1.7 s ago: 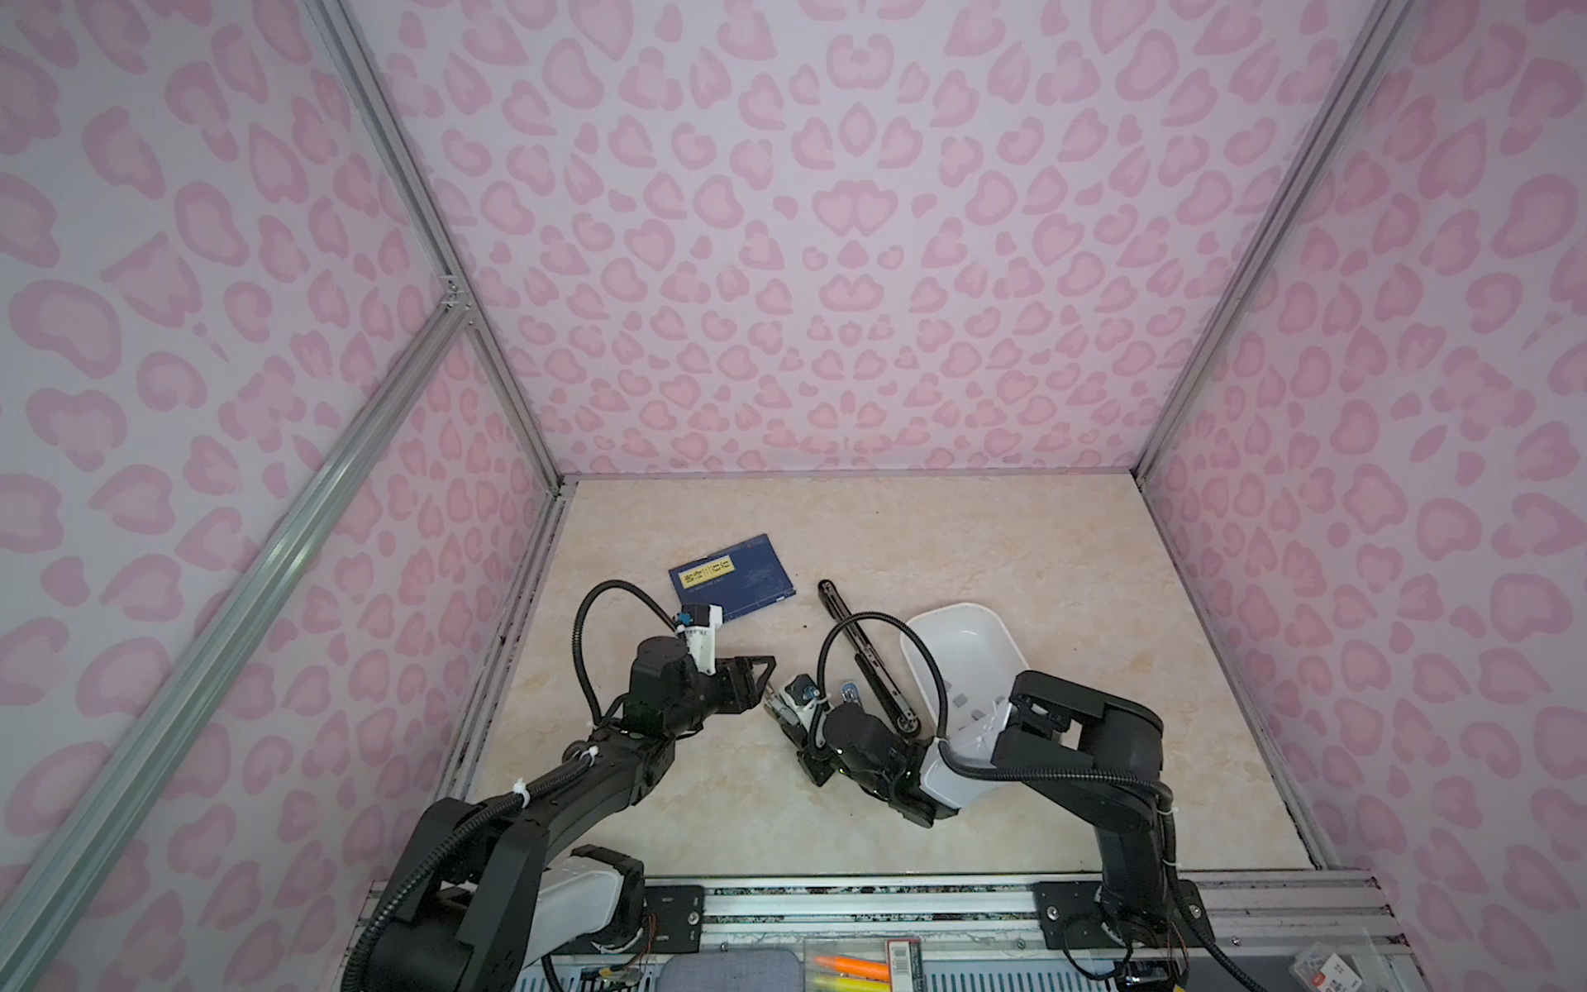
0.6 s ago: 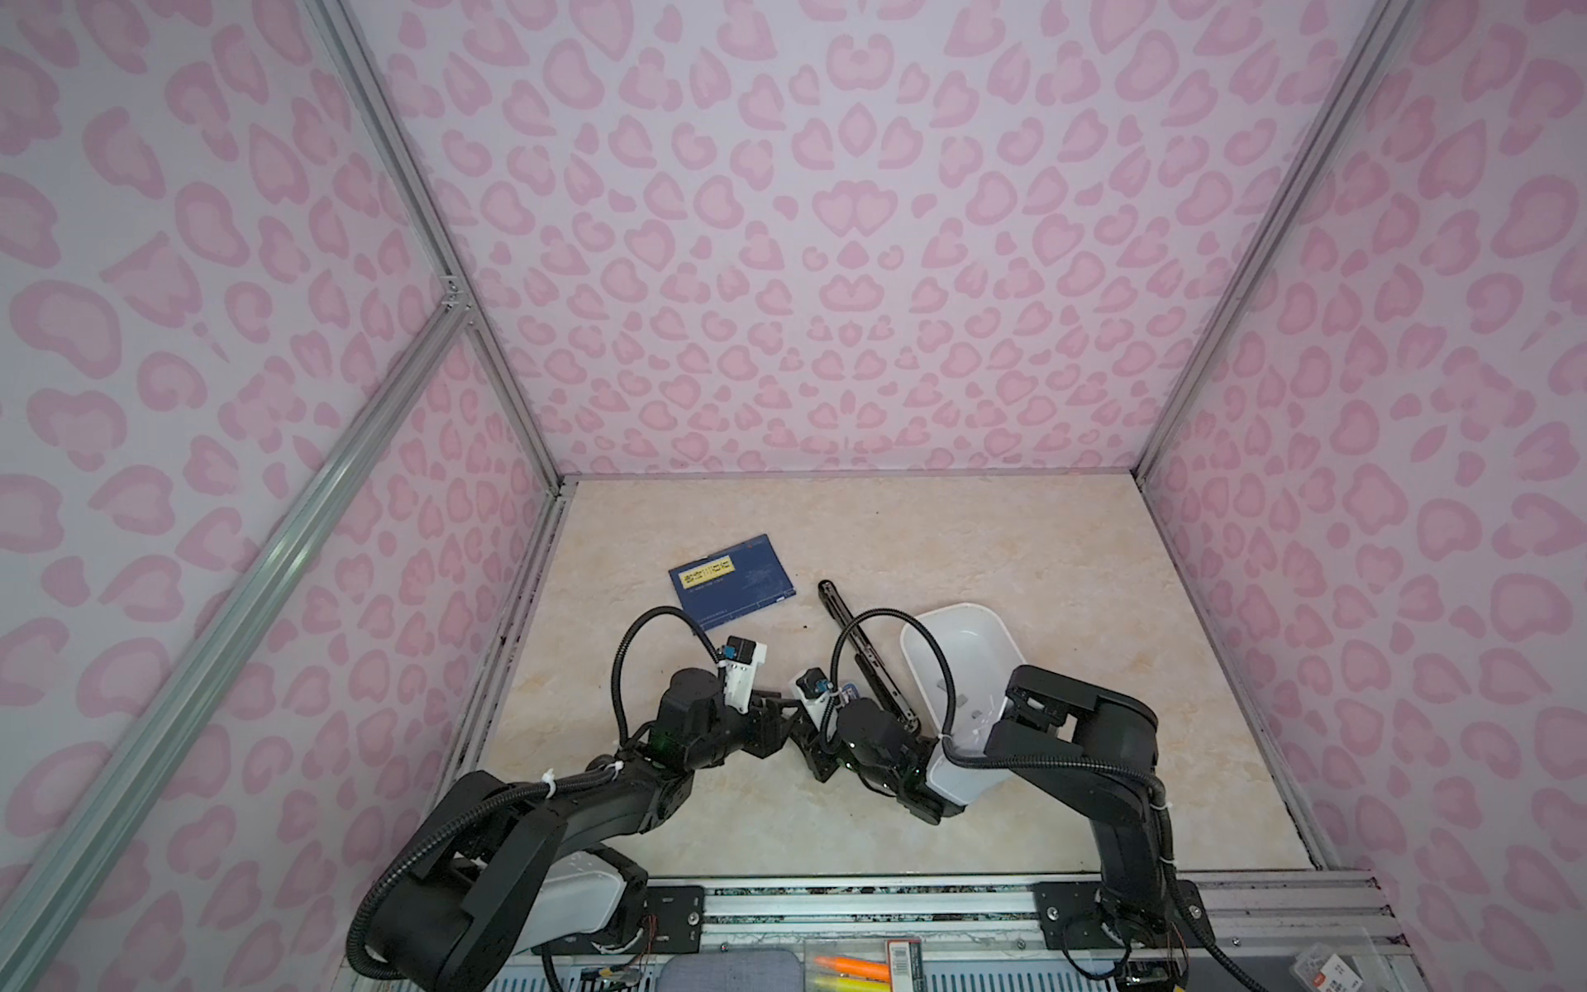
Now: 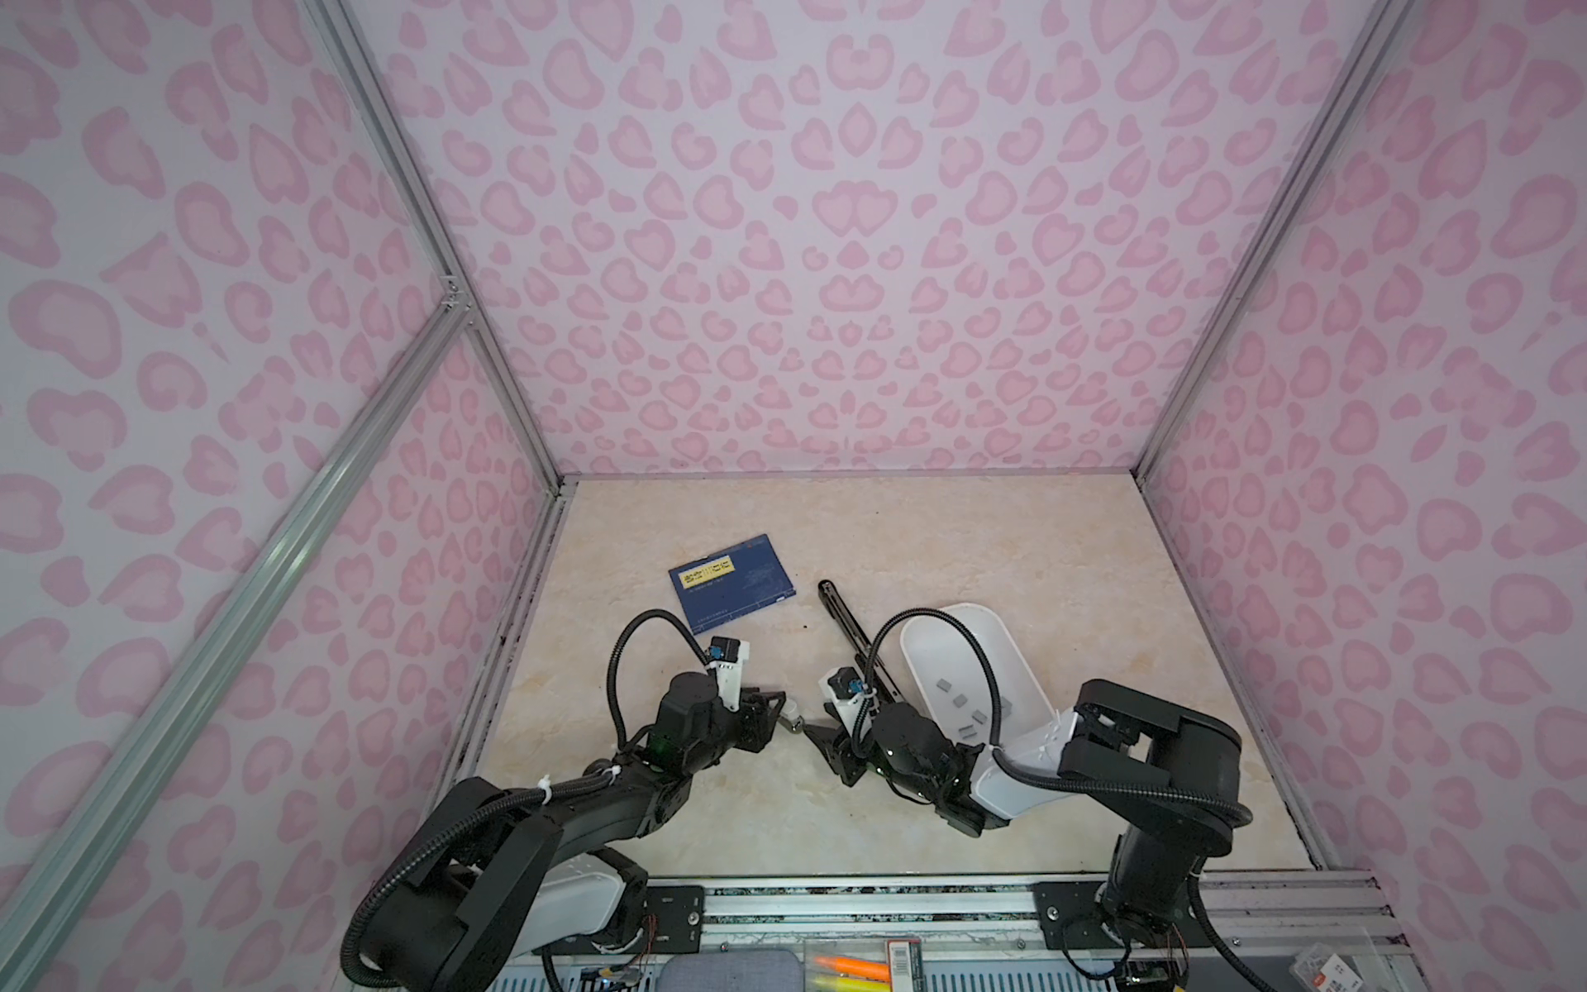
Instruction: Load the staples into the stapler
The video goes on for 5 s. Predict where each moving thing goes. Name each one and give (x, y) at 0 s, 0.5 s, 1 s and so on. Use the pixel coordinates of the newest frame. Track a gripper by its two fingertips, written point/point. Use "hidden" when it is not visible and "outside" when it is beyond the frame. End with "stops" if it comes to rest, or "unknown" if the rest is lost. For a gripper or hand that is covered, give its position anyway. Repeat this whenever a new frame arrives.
robot's left gripper: (761, 693)/(785, 698) (759, 695)/(781, 699) (760, 696)/(780, 699) (761, 696)/(780, 700) (760, 690)/(781, 694) (756, 677)/(778, 681) (786, 669)/(820, 680) (816, 689)/(852, 694) (820, 691)/(856, 691) (819, 697)/(856, 693) (823, 683)/(854, 675)
robot's right gripper: (805, 726)/(824, 708) (785, 704)/(796, 694) (785, 713)/(794, 705) (783, 713)/(791, 706) (780, 708)/(790, 700) (787, 704)/(806, 689) (861, 741)/(889, 721) (872, 750)/(903, 731) (867, 749)/(890, 734) (866, 751)/(882, 741) (868, 753)/(881, 744)

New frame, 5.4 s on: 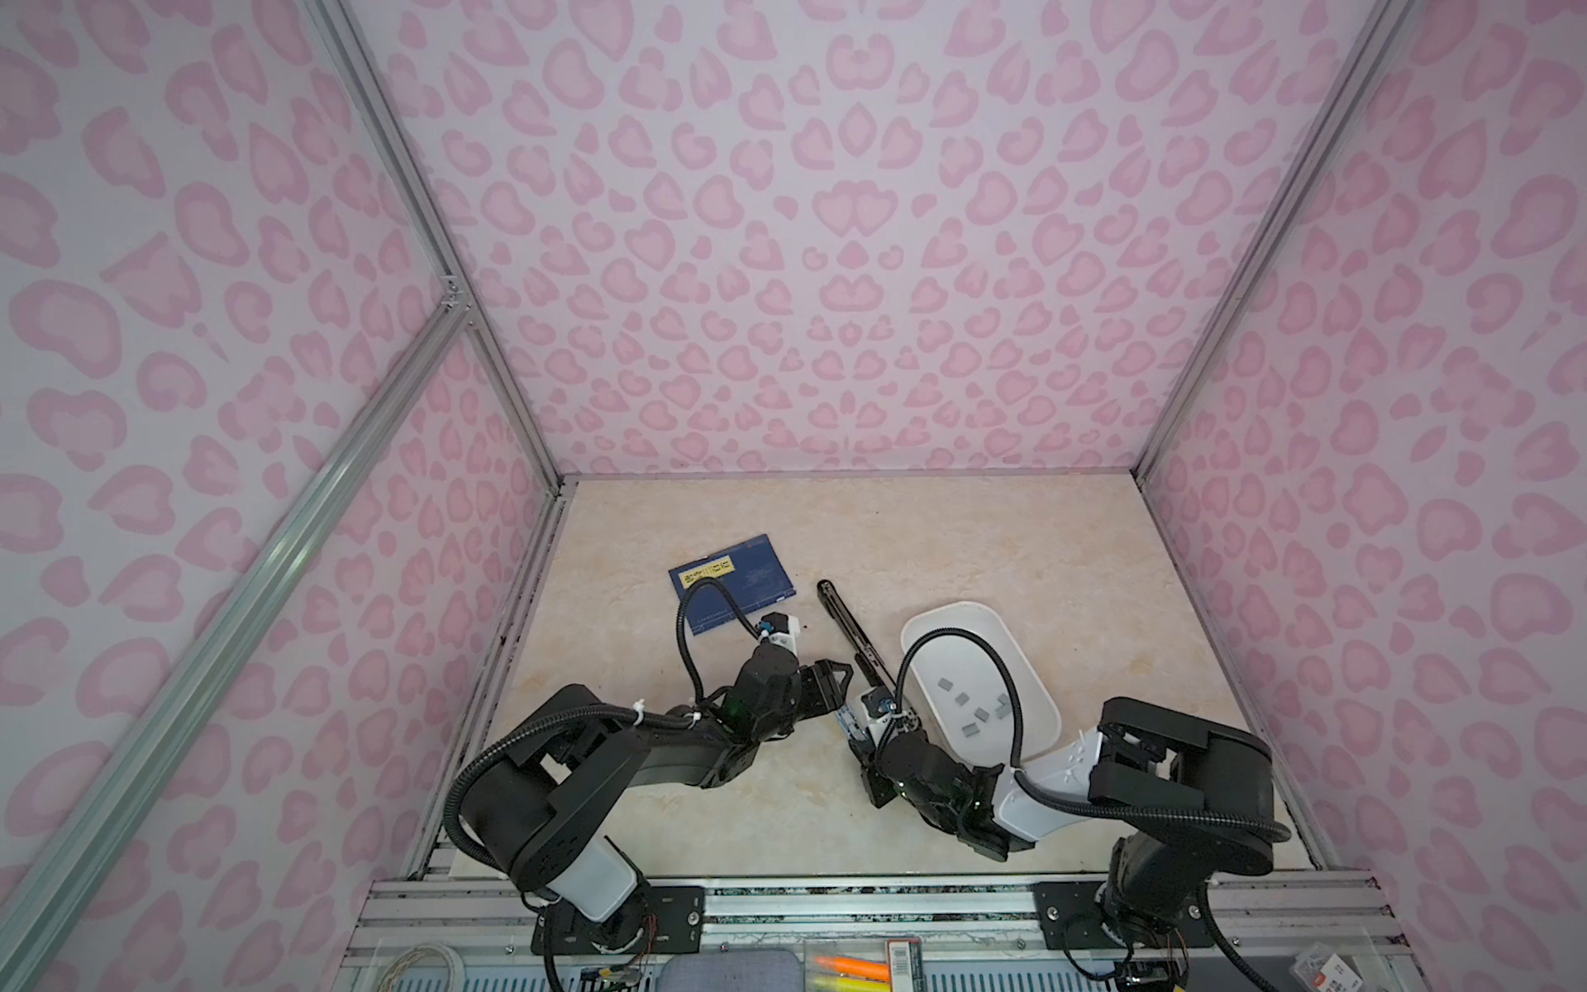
robot's left gripper: (823, 678)/(851, 670) (829, 677)/(854, 671) (845, 689)/(862, 690) (840, 685)/(857, 688) (829, 686)/(844, 689) (832, 691)/(844, 694) (838, 698)/(846, 700) (843, 702)/(849, 704) (841, 700)/(847, 702) (842, 685)/(852, 688) (834, 671)/(845, 675)
robot's right gripper: (853, 743)/(865, 736) (846, 740)/(858, 732) (843, 738)/(855, 730) (845, 744)/(871, 726) (851, 725)/(868, 714) (841, 724)/(852, 716) (843, 727)/(851, 721) (845, 728)/(852, 724) (843, 722)/(851, 718) stops

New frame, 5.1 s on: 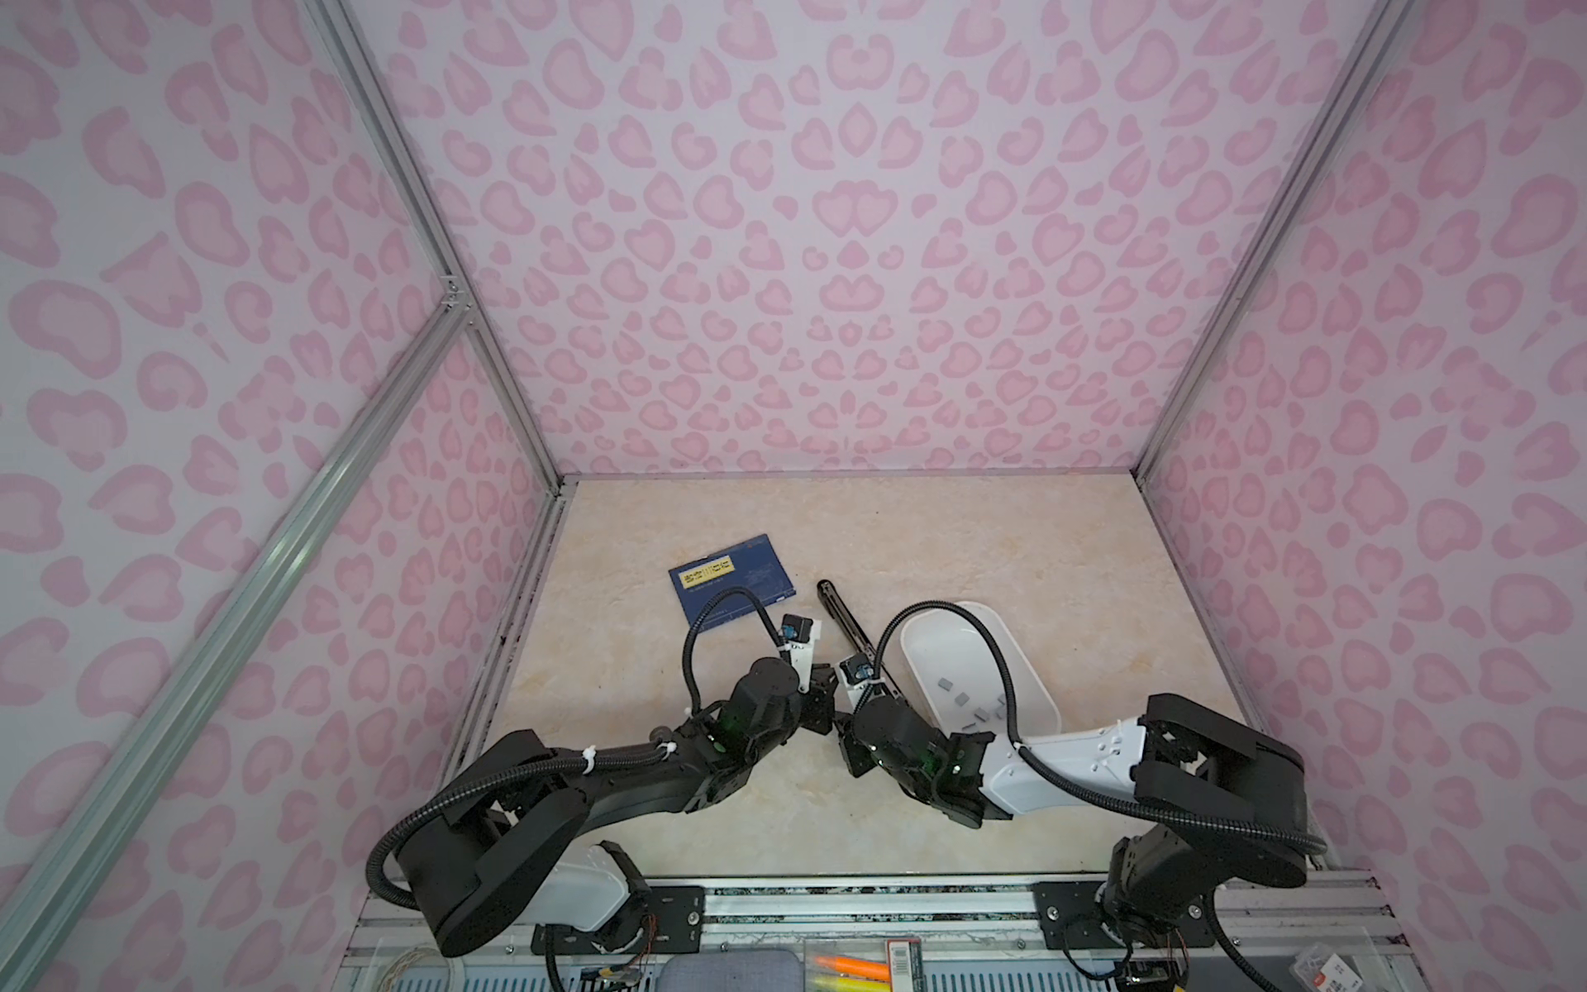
white plastic tray: (979, 682) (979, 682) (979, 682) (979, 682) (991, 671) (999, 665) (1015, 657) stops
robot's left gripper: (831, 668)/(842, 672) (820, 677)/(832, 681) (818, 678)/(830, 682) (818, 670)/(831, 674) (818, 654)/(834, 659) (819, 658)/(835, 663) (823, 657)/(839, 662) (825, 656)/(841, 661) (823, 656)/(839, 660) (796, 645)/(826, 647) (779, 633)/(834, 631)
robot's right gripper: (832, 715)/(850, 704) (833, 729)/(845, 722) (830, 732)/(849, 721) (833, 721)/(863, 704) (892, 720)/(931, 706) (904, 713)/(953, 700) (927, 711)/(980, 702) (944, 711)/(997, 707) (915, 706)/(951, 700) (895, 717)/(921, 708) (884, 720)/(903, 711)

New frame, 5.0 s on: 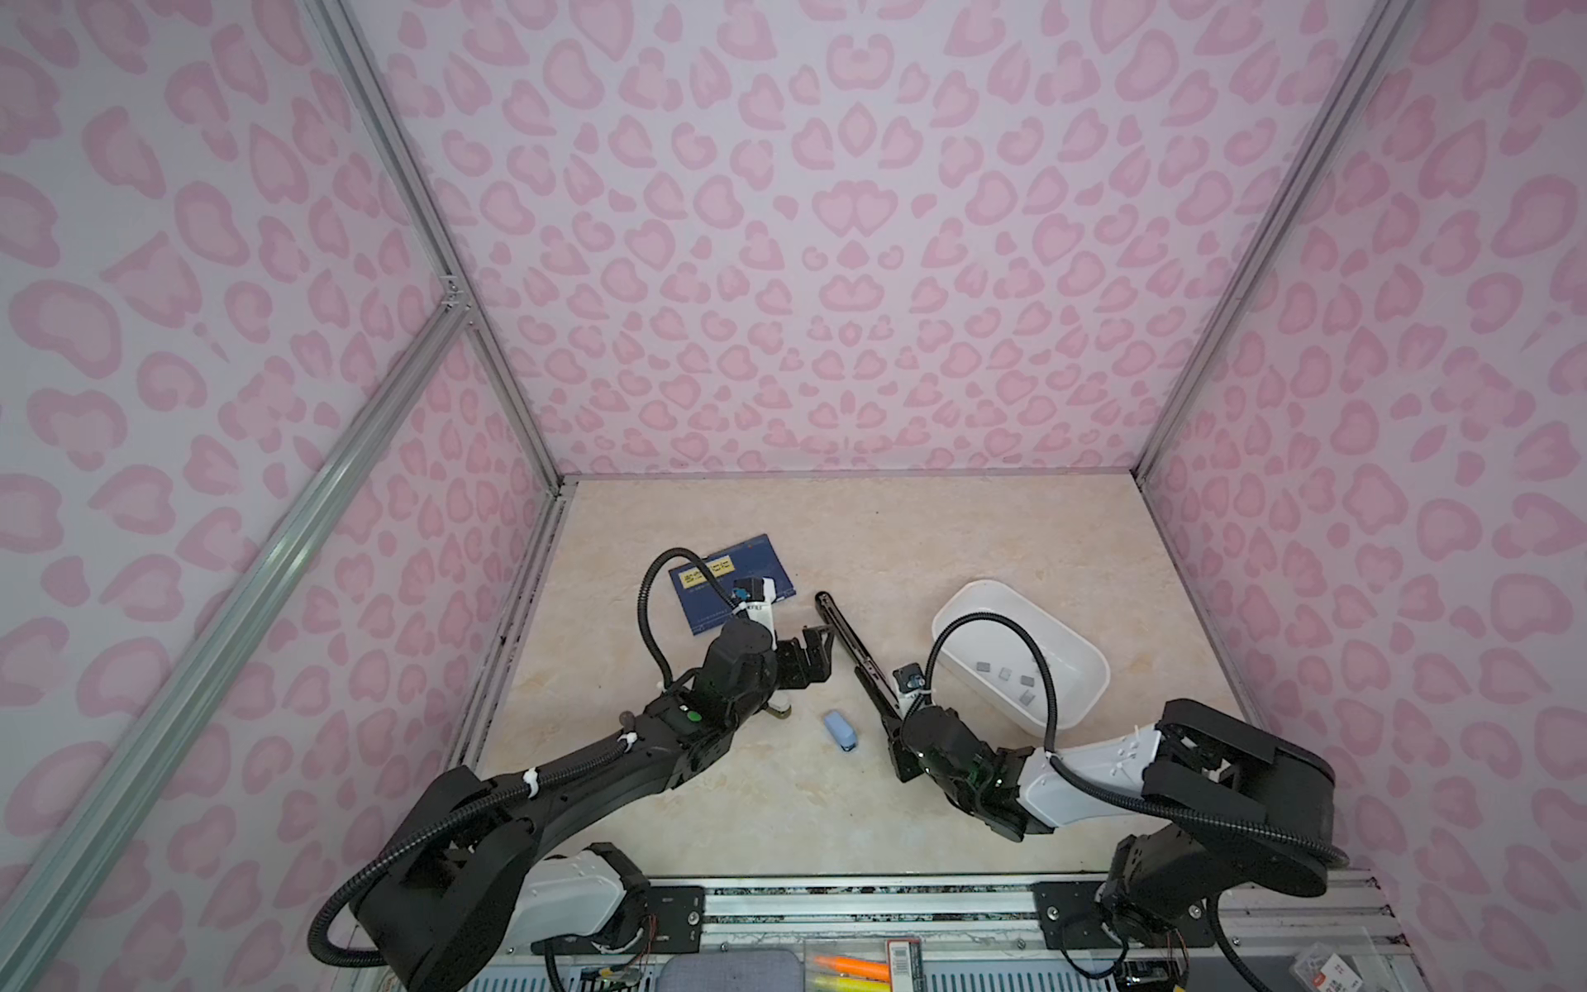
large black stapler: (863, 670) (863, 673) (861, 676) (866, 684) (868, 679) (867, 678) (878, 702) (888, 719) (896, 727) stops
robot's left gripper: (778, 634)/(832, 631) (789, 639)/(845, 636) (800, 638)/(847, 633) (823, 657)/(865, 639) (827, 624)/(863, 603) (841, 589)/(873, 580) (861, 615)/(889, 621) (872, 630)/(899, 642) stops
robot's right gripper: (883, 720)/(902, 711) (883, 725)/(902, 714) (887, 720)/(895, 716) (884, 719)/(891, 715) (884, 719)/(891, 716) (883, 721)/(890, 718) (884, 724)/(891, 720) (885, 733)/(902, 721) (898, 739)/(918, 723) stops

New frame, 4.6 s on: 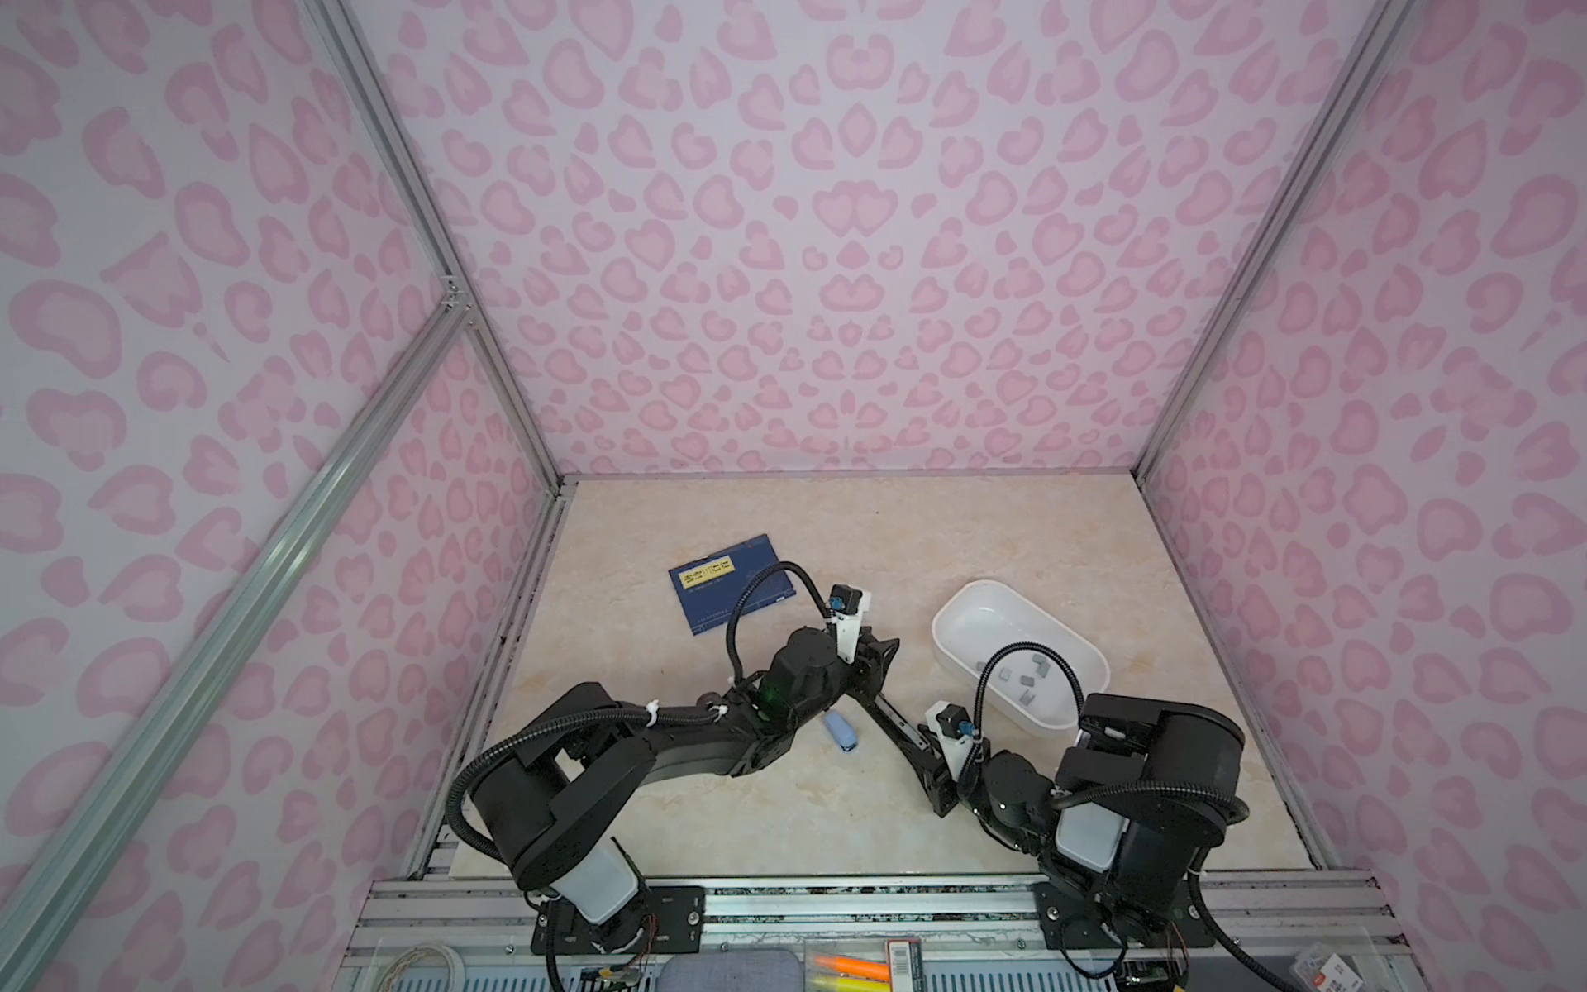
large black stapler: (903, 734) (903, 734) (898, 728) (893, 722) (888, 715) (886, 710) stops
robot's left gripper: (874, 633)/(900, 645) (876, 634)/(901, 646) (878, 635)/(903, 647) (877, 640)/(903, 658) (872, 651)/(915, 679) (868, 645)/(918, 677) (847, 638)/(900, 662) (834, 647)/(887, 665) (840, 656)/(890, 673) (844, 657)/(892, 673) (840, 635)/(892, 651)
robot's right gripper: (902, 744)/(919, 730) (904, 741)/(916, 730) (908, 739)/(914, 734) (888, 727)/(894, 722) (881, 713)/(887, 710) (882, 715)/(899, 704) (893, 703)/(910, 693) (888, 688)/(898, 682) (889, 697)/(896, 693) (890, 702)/(896, 698) (888, 665)/(907, 659)

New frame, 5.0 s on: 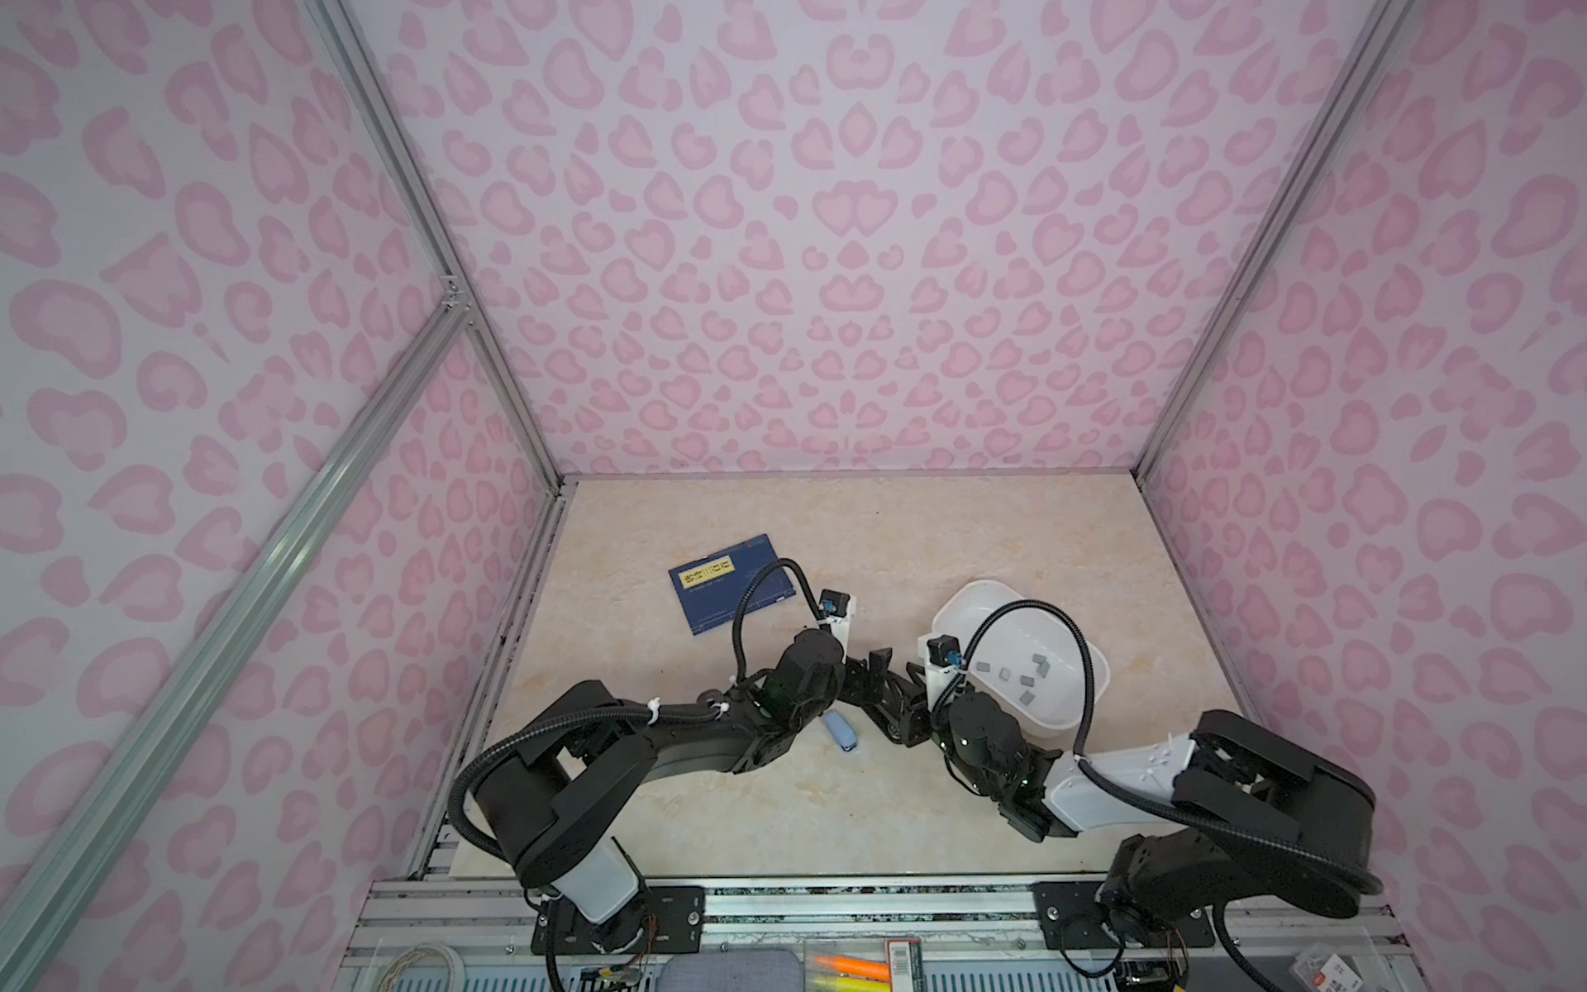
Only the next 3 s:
white plastic tray: (1019, 652) (1019, 652) (1015, 654) (992, 667) (967, 682) stops
robot's left gripper: (841, 640)/(892, 656) (746, 614)/(808, 620) (665, 653)/(726, 637) (639, 676)/(698, 657) (626, 662)/(693, 645) (540, 656)/(599, 620) (585, 622)/(646, 603)
robot's right gripper: (887, 673)/(905, 667) (1066, 574)/(1093, 585) (1074, 612)/(1091, 622) (1044, 639)/(1057, 647) (1031, 601)/(1055, 616) (1083, 626)/(1138, 645) (1051, 603)/(1114, 611)

